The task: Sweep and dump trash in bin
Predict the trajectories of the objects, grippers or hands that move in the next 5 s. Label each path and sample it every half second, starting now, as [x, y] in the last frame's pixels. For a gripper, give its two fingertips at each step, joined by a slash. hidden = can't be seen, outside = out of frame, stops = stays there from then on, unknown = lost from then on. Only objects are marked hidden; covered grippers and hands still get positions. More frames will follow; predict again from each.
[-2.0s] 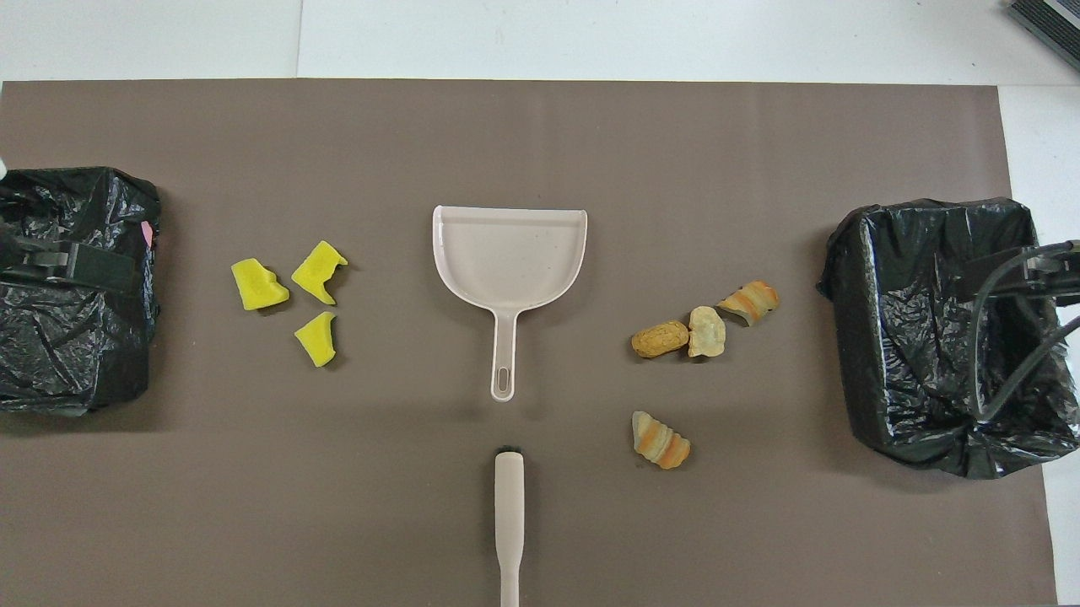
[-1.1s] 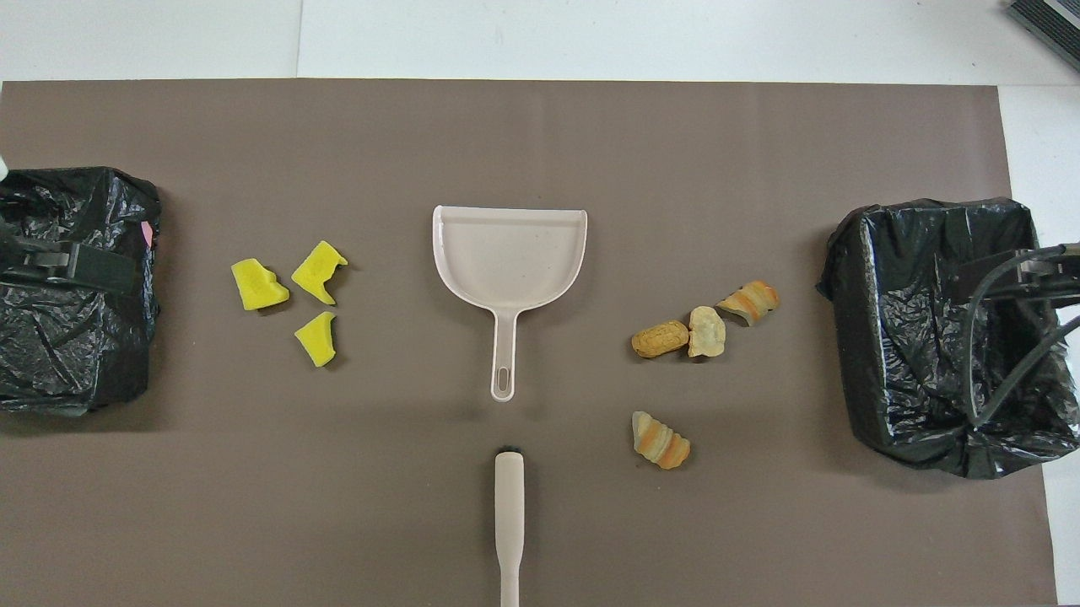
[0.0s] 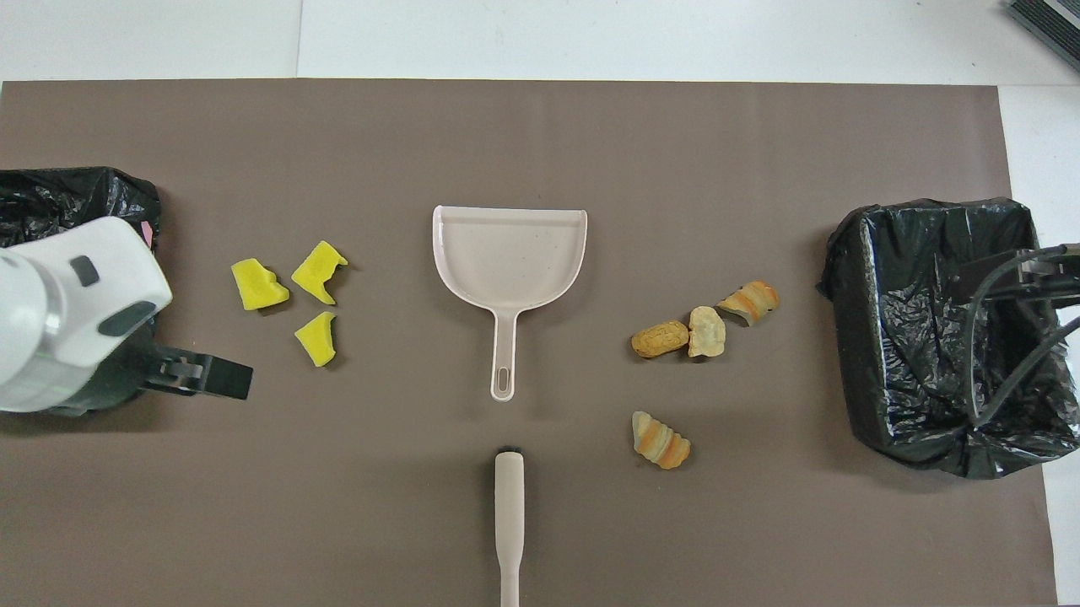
beige hand brush: [508, 543] [508, 543] [508, 543] [508, 543] [508, 543] [495, 541] [429, 517] [304, 432] [179, 307] [112, 246] [143, 252]
robot's left gripper: [353, 439]/[264, 428] [507, 525]/[428, 518] [536, 596]/[466, 591] [543, 596]/[476, 593] [536, 594]/[478, 592] [512, 588]/[495, 587] [448, 556]/[429, 554] [302, 486]/[281, 484] [158, 334]/[136, 330] [106, 276]/[87, 269] [150, 288]/[132, 280]
robot's right gripper: [1053, 295]/[959, 292] [1056, 313]/[962, 310] [958, 304]/[871, 307] [940, 310]/[855, 314] [939, 318]/[854, 322] [935, 318]/[851, 322] [863, 302]/[781, 306] [690, 308]/[618, 302] [567, 345]/[500, 333] [539, 363]/[482, 354] [538, 361]/[496, 355]

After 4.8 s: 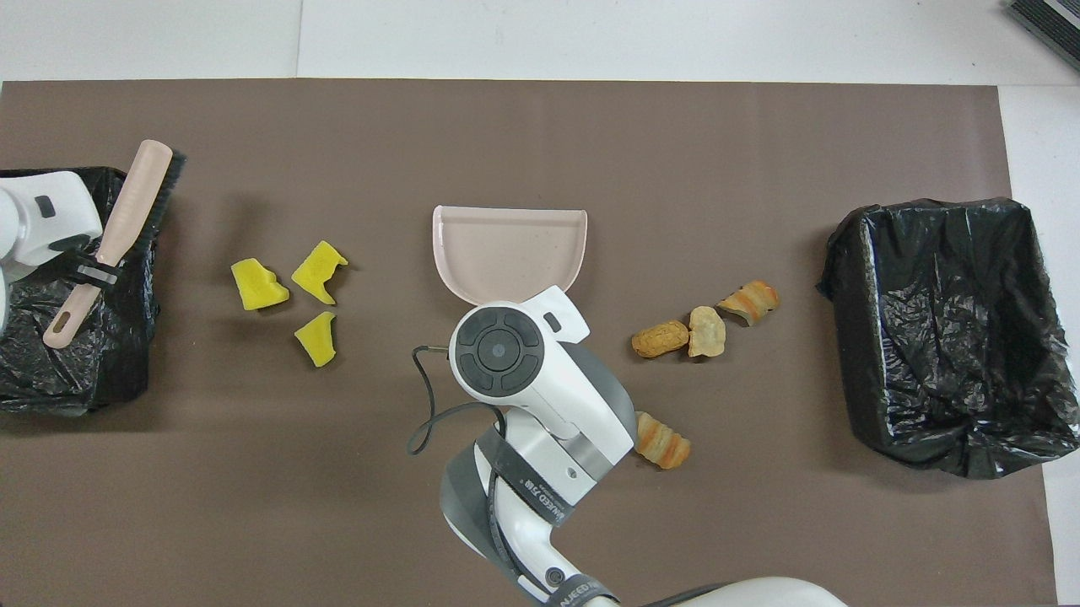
beige dustpan: [510, 270] [519, 271] [519, 272] [537, 287] [551, 299] [551, 303] [534, 314] [519, 326] [509, 330] stops
beige hand brush: [116, 238] [180, 275] [202, 307] [226, 295] [243, 283] [246, 282] [258, 323] [308, 351] [379, 372] [411, 371] [381, 358]
yellow sponge piece: [258, 285] [259, 286] [267, 291] [297, 302] [319, 310] [319, 310] [322, 311] [360, 327] [411, 336] [438, 333] [466, 336]
yellow sponge piece: [317, 270] [317, 270] [318, 270] [326, 268] [332, 266] [332, 266] [332, 266] [362, 273] [408, 284] [439, 285] [467, 284]
yellow sponge piece: [316, 339] [316, 339] [317, 340] [327, 345] [334, 349] [334, 349] [337, 350] [359, 367] [403, 383] [439, 388] [453, 386]
robot's left gripper: [139, 280]/[121, 273] [168, 315]/[151, 308] [198, 349]/[181, 345] [254, 369]/[236, 365] [233, 309]/[215, 303] [236, 311]/[219, 304] [246, 361]/[229, 356] [307, 385]/[289, 383] [401, 407]/[384, 407] [423, 412]/[405, 412] [393, 392]/[374, 392]
robot's right gripper: [539, 361]/[494, 354] [528, 359]/[507, 358] [534, 360]/[512, 360] [605, 357]/[583, 368] [657, 337]/[644, 356] [653, 319]/[646, 340] [634, 317]/[630, 339] [617, 318]/[616, 339] [603, 317]/[603, 338] stops

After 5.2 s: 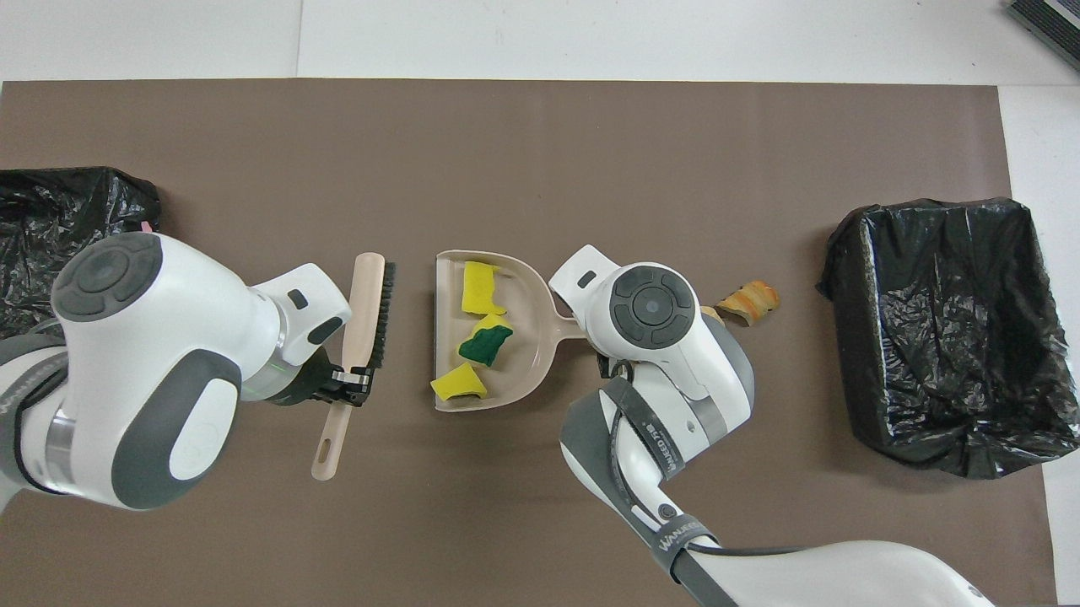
beige dustpan: [505, 330] [511, 334] [598, 288] [740, 260] [914, 263] [1033, 294] [1057, 328] [1070, 347] [1070, 333] [1044, 345] [919, 316]
beige hand brush: [354, 356] [240, 339] [254, 348] [372, 404] [471, 466] [477, 473] [479, 471] [482, 474] [489, 479] stops
yellow sponge piece: [486, 341] [531, 347] [616, 308] [755, 282] [925, 281] [1037, 310] [1020, 349] [958, 388] [958, 388] [958, 388] hidden
yellow sponge piece: [481, 288] [489, 292] [577, 242] [715, 212] [883, 216] [1000, 248] [1027, 281] [1047, 304] [1012, 308] [987, 312] hidden
yellow sponge piece: [457, 383] [467, 386] [544, 341] [683, 314] [855, 311] [961, 336] [962, 353] [979, 346] [979, 346] [979, 349] hidden
robot's left gripper: [356, 394]/[338, 393] [245, 377]/[228, 377] [222, 380]/[204, 380] [393, 441]/[374, 441] [483, 503]/[465, 504] [489, 504]/[472, 505] [491, 500]/[474, 501] [493, 503]/[472, 504] [503, 482]/[438, 487] [392, 394]/[326, 400] [229, 362]/[160, 357]
robot's right gripper: [603, 316]/[603, 337] [612, 319]/[612, 341] [702, 290]/[699, 314] [869, 248]/[867, 273] [1066, 247]/[1066, 274] outside outside outside outside outside [1072, 337]/[1068, 365]

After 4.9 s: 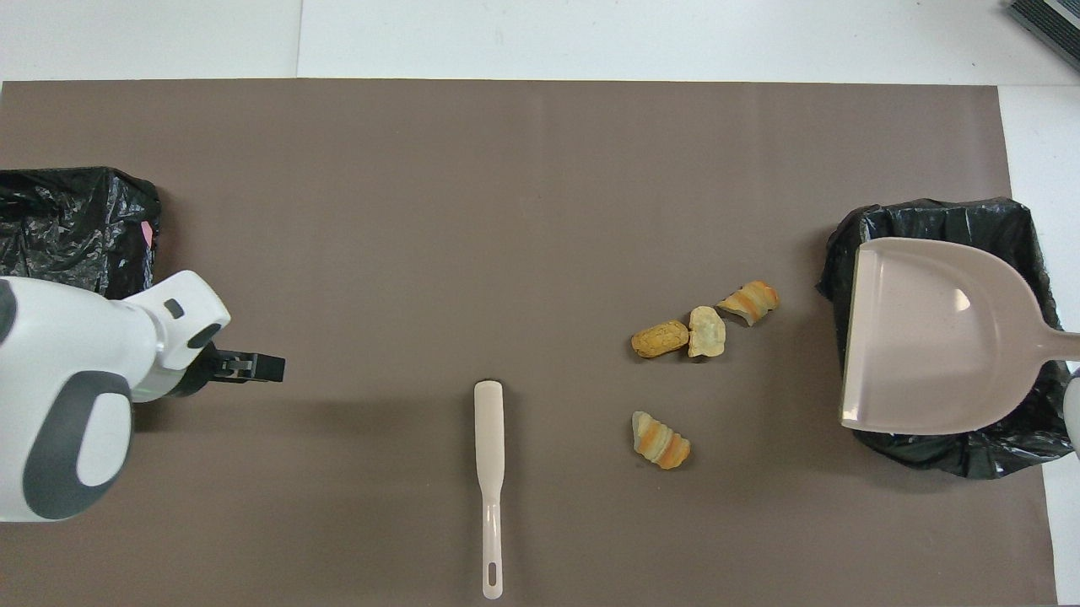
beige dustpan: [953, 337] [803, 245] [664, 190] [537, 203] [495, 208] stops
robot's left gripper: [275, 369]/[209, 368] [154, 301]/[74, 292] [146, 290]/[63, 280] [146, 290]/[63, 280] [146, 290]/[63, 280] [147, 289]/[64, 279] [229, 231]/[149, 232] [449, 192]/[382, 207] [504, 245]/[441, 253] [519, 287]/[457, 289] [497, 288]/[472, 289]
robot's right gripper: outside [890, 309]/[873, 330] [715, 288]/[691, 295] [545, 310]/[522, 310] [498, 305]/[472, 304] [518, 293]/[453, 288] [574, 335]/[501, 336] [632, 430]/[561, 435] [603, 517]/[533, 517] [556, 537]/[489, 536] [531, 526]/[481, 526]

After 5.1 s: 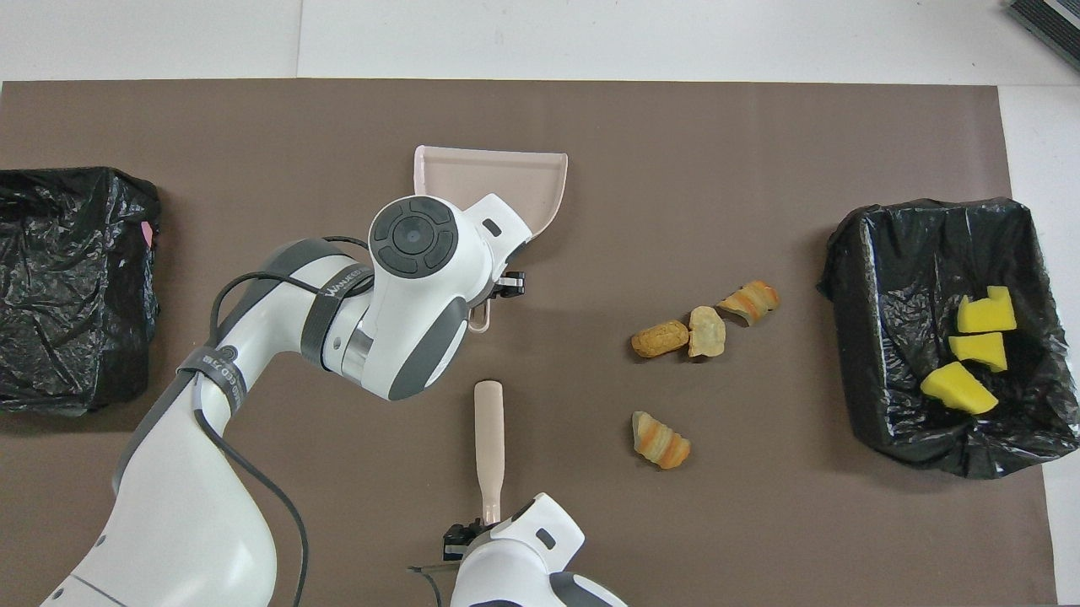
beige dustpan: [489, 206] [447, 177] [347, 174] [287, 210] [289, 274] [351, 340] [362, 350] [366, 351] [374, 349] stops
beige hand brush: [489, 479] [489, 479] [489, 476] [560, 449] [673, 408] [772, 359] [806, 361] [745, 383] [662, 381] [551, 386] [516, 390]
golden brown bread piece: [660, 339] [660, 339] [660, 339] [660, 339] [660, 339] [660, 339] [660, 339] [648, 352] [579, 349] [473, 352] [420, 358]
pale bread piece: [707, 332] [707, 332] [707, 332] [707, 332] [707, 332] [707, 332] [707, 332] [694, 347] [619, 347] [512, 351] [466, 363]
striped croissant piece: [749, 302] [749, 302] [749, 302] [749, 302] [749, 302] [749, 302] [749, 302] [702, 310] [626, 304] [515, 310] [471, 317]
robot's left gripper: [491, 288]/[470, 287] [421, 267]/[399, 261] [280, 263]/[259, 251] [182, 282]/[166, 264] [157, 329]/[148, 308] [235, 376]/[230, 354] [251, 385]/[247, 364] [256, 387]/[251, 366] [265, 388]/[260, 367] stops
robot's right gripper: [529, 525]/[482, 525] [520, 520]/[483, 522] [501, 510]/[484, 511] [564, 486]/[545, 485] [698, 447]/[678, 447] [789, 405]/[769, 406] [825, 407]/[808, 409] [758, 425]/[741, 426] [674, 418]/[658, 419] [565, 422]/[549, 424] [451, 438]/[434, 440]

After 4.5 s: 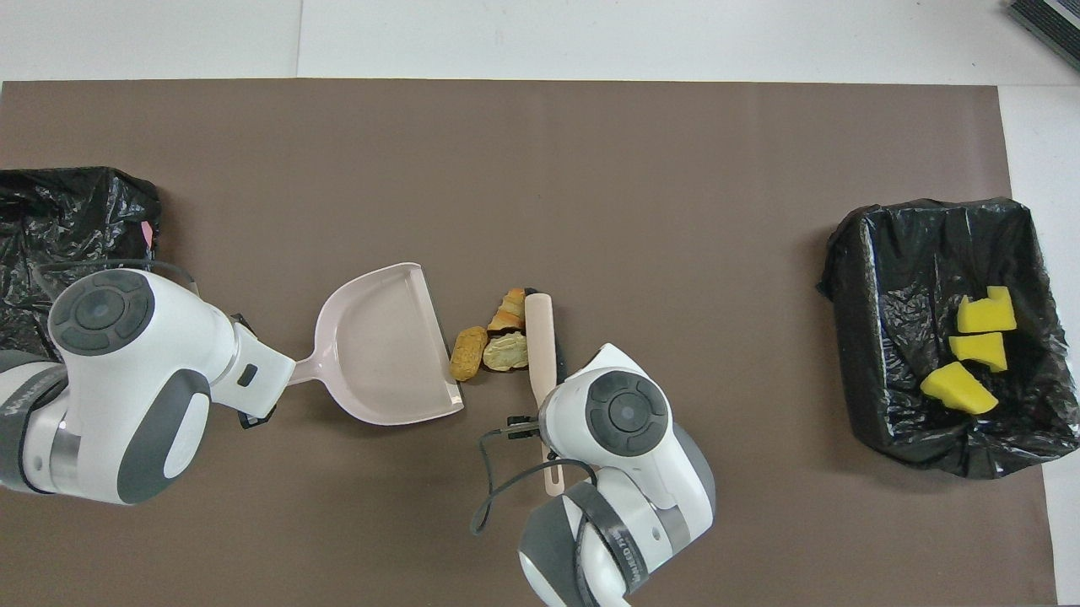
beige dustpan: [378, 347] [382, 349] [386, 351] [418, 362] [432, 376] [432, 376] [432, 376] [430, 381] [401, 363] [330, 324] [178, 266]
beige hand brush: [545, 386] [514, 390] [483, 395] [599, 433] [677, 511] [682, 503] [616, 470] [514, 436] [510, 427] [554, 435] [511, 499]
golden brown bread piece: [467, 352] [417, 358] [367, 364] [393, 376] [408, 386] [408, 386] [408, 386] [400, 386] [369, 354] [293, 319] [141, 273]
pale bread piece: [506, 351] [464, 363] [422, 376] [447, 383] [460, 396] [461, 396] [461, 396] [444, 393] [410, 368] [338, 326] [185, 267]
striped croissant piece: [510, 310] [469, 317] [427, 324] [455, 335] [472, 349] [472, 349] [472, 349] [469, 354] [423, 327] [342, 284] [182, 221]
striped croissant piece: hidden hidden hidden hidden [660, 440] [655, 440] [578, 425] [478, 425] [439, 408] [375, 361] [232, 294]
robot's left gripper: [270, 388]/[265, 367] [269, 388]/[264, 368] [285, 396]/[279, 376] [314, 404]/[309, 384] [330, 415]/[325, 394] [329, 415]/[325, 394] [330, 415]/[325, 394] [327, 420]/[322, 399] [305, 414]/[298, 394] [244, 392]/[234, 374] [85, 358]/[69, 342]
robot's right gripper: [559, 423]/[543, 425] [447, 438]/[430, 440] [488, 437]/[470, 438] [603, 480]/[584, 475] [677, 551]/[659, 543] [685, 549]/[668, 542] [628, 507]/[610, 505] [520, 478]/[503, 479] [502, 486]/[485, 488] [587, 480]/[569, 482] [520, 550]/[502, 551]

